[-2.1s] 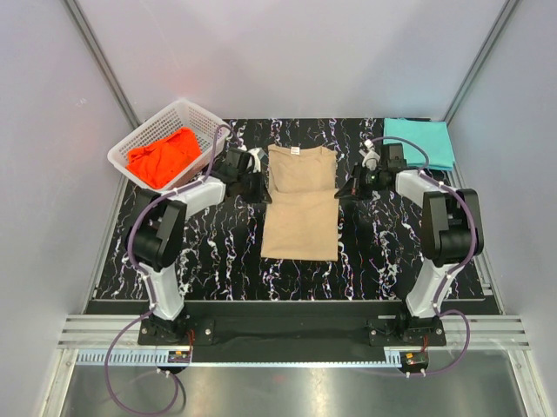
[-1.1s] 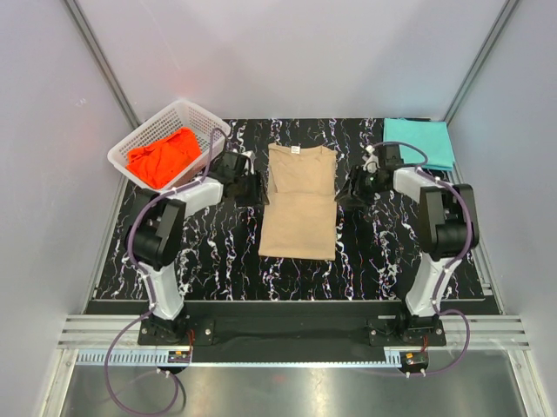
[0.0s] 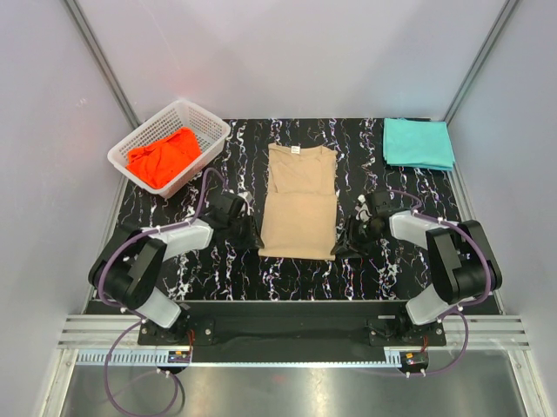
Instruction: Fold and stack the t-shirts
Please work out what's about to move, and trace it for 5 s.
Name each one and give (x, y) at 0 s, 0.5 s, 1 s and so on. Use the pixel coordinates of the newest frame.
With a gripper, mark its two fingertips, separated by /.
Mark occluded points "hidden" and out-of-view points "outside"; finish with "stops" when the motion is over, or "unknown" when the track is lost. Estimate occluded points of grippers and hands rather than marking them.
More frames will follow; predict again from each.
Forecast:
tan t-shirt: (299, 203) (300, 204) (299, 205) (299, 205) (298, 210) (294, 218) (293, 214) (292, 199) (291, 186) (291, 178) (290, 175)
robot's left gripper: (259, 246)/(264, 245) (263, 248)/(263, 248) (257, 256)/(267, 254) (261, 257)/(266, 256) (264, 263)/(264, 263) (257, 268)/(257, 268) (257, 247)/(257, 247) (250, 201)/(250, 201) (256, 159)/(256, 159) (264, 138)/(265, 137) (251, 141)/(261, 136)
robot's right gripper: (332, 253)/(338, 256) (335, 257)/(335, 257) (330, 256)/(339, 261) (331, 257)/(338, 262) (338, 264)/(338, 264) (338, 269)/(338, 269) (338, 244)/(338, 244) (333, 204)/(333, 204) (334, 165)/(334, 165) (330, 150)/(330, 150) (330, 146)/(342, 152)

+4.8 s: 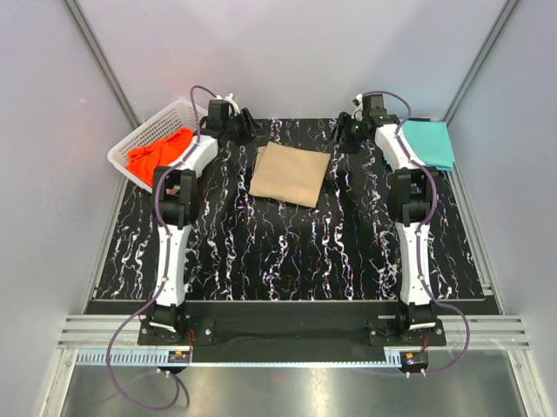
tan t-shirt: (290, 175) (290, 175) (290, 175) (291, 178) (295, 199) (296, 227) (297, 242) (297, 242) (296, 242) (296, 241) (295, 236)
robot's left gripper: (255, 138)/(264, 133) (249, 167)/(261, 164) (247, 192)/(258, 190) (256, 193)/(257, 193) (260, 234)/(260, 234) (244, 263)/(259, 261) (255, 211)/(266, 211) (264, 207)/(274, 208) (270, 209)/(273, 209) (272, 204)/(272, 204) (266, 203)/(266, 203)
robot's right gripper: (326, 145)/(337, 151) (330, 173)/(342, 181) (319, 184)/(330, 190) (315, 197)/(318, 199) (326, 237)/(326, 237) (329, 253)/(341, 260) (331, 228)/(341, 232) (330, 213)/(337, 217) (333, 214)/(333, 214) (331, 211)/(331, 211) (329, 202)/(329, 202)

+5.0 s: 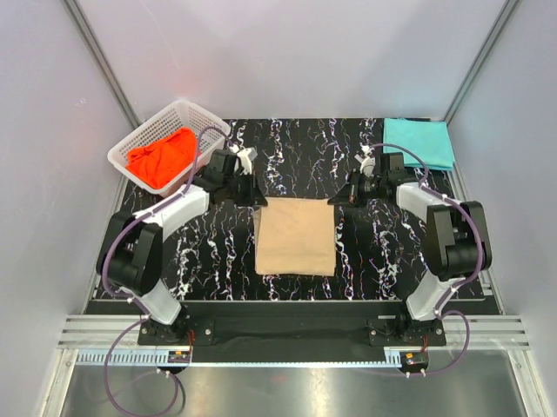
tan t-shirt: (295, 236) (289, 229) (288, 229) (291, 227) (282, 226) (271, 220) (268, 217) stops
robot's left gripper: (266, 203)/(266, 203) (249, 204)/(249, 204) (255, 200)/(255, 200) (252, 202)/(252, 202) (237, 210)/(237, 210) (218, 202)/(228, 198) (221, 192)/(234, 188) (230, 204)/(241, 200) (227, 193)/(243, 187) (235, 209)/(249, 203) (234, 205)/(248, 199)
robot's right gripper: (329, 202)/(329, 202) (319, 189)/(319, 189) (323, 197)/(323, 197) (331, 194)/(331, 194) (311, 186)/(311, 186) (306, 169)/(315, 175) (302, 201)/(314, 204) (303, 217)/(313, 219) (294, 218)/(309, 221) (301, 225)/(301, 225) (292, 226)/(303, 230)

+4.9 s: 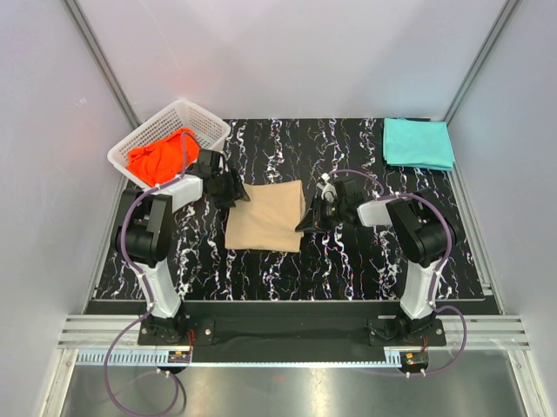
robot's left gripper: (235, 205)/(249, 199) (238, 186)/(252, 181) (241, 193)/(255, 188) (236, 192)/(250, 187) (231, 184)/(246, 179) (231, 226)/(246, 220) (219, 211)/(236, 206) (198, 200)/(225, 204) (207, 207)/(233, 211) stops
robot's right gripper: (297, 230)/(299, 231) (297, 208)/(313, 211) (298, 191)/(306, 193) (302, 191)/(304, 192) (313, 183)/(315, 184) (295, 225)/(295, 225) (297, 216)/(305, 220) (291, 186)/(310, 191) (292, 195)/(311, 199) (287, 197)/(302, 199) (283, 198)/(297, 199)

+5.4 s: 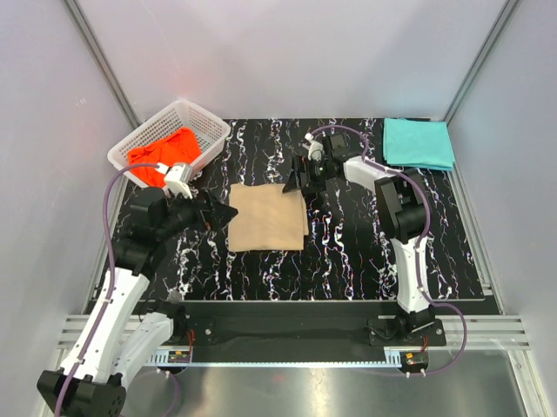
tan t-shirt: (267, 217) (267, 217) (267, 217) (268, 218) (267, 218) (265, 219) (277, 212) (317, 189) (351, 175) (388, 165) (401, 144)
robot's left gripper: (214, 207)/(237, 210) (235, 237)/(245, 232) (235, 247)/(237, 246) (236, 245)/(238, 244) (226, 233)/(229, 232) (210, 213)/(214, 212) (214, 215)/(217, 214) (228, 211)/(231, 211) (233, 214)/(236, 214) (239, 218)/(242, 218) (241, 220)/(243, 220)
robot's right gripper: (285, 192)/(301, 193) (285, 187)/(300, 186) (284, 194)/(296, 194) (286, 201)/(294, 201) (297, 207)/(297, 207) (293, 211)/(293, 211) (297, 205)/(297, 205) (329, 169)/(329, 169) (370, 160)/(370, 160) (408, 147)/(408, 147) (421, 128)/(421, 128)

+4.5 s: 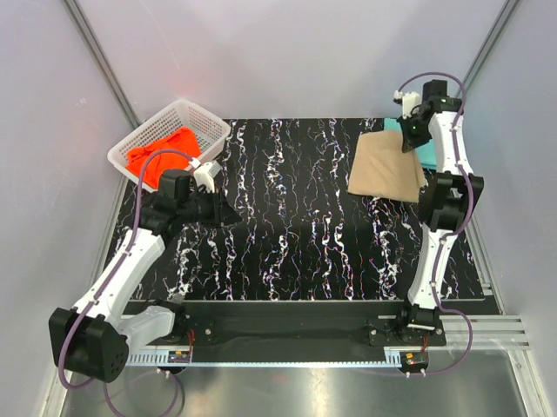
tan t-shirt: (387, 166) (400, 146) (404, 139) (409, 135) (412, 134) (416, 137) stops
robot's left gripper: (239, 218)/(242, 218) (240, 219)/(243, 220) (240, 220)/(243, 220) (240, 219)/(243, 219) (239, 218)/(242, 218) (238, 218)/(241, 218) (239, 221)/(242, 221) (239, 222)/(243, 222) (237, 219)/(242, 219) (228, 199)/(239, 201) (207, 195)/(231, 201)
robot's right gripper: (406, 150)/(406, 150) (420, 130)/(420, 130) (420, 125)/(420, 125) (431, 114)/(431, 114) (426, 118)/(426, 118) (437, 119)/(437, 119) (440, 122)/(440, 122) (433, 114)/(456, 107) (433, 106)/(458, 107) (358, 125)/(382, 130) (375, 188)/(400, 196)

